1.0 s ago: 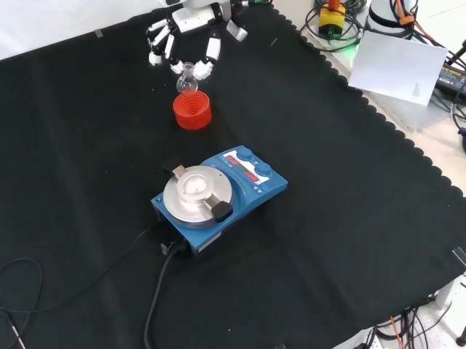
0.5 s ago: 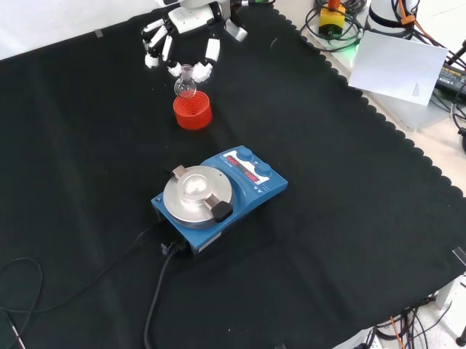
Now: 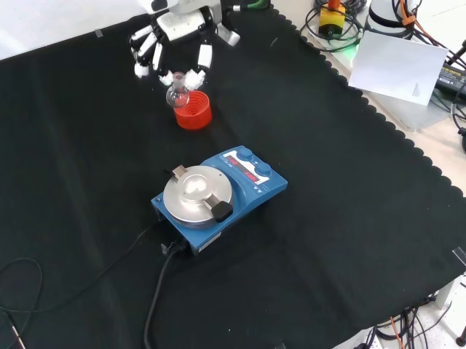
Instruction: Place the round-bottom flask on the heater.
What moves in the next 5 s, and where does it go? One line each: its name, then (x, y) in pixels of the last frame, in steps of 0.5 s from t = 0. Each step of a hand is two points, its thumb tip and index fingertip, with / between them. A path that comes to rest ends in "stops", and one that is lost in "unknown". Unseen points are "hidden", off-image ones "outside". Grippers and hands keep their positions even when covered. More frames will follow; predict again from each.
clear round-bottom glass flask: (178, 92) (179, 114) (184, 135) (193, 150) (196, 159) (197, 169) (198, 174) (196, 176) (195, 178) stops
white robot hand: (187, 84)/(170, 81) (189, 105)/(171, 104) (194, 125)/(175, 127) (202, 139)/(184, 142) (206, 148)/(187, 152) (207, 158)/(188, 163) (208, 164)/(190, 168) (206, 165)/(188, 170) (205, 166)/(185, 171) (205, 163)/(177, 171) (206, 161)/(171, 170)

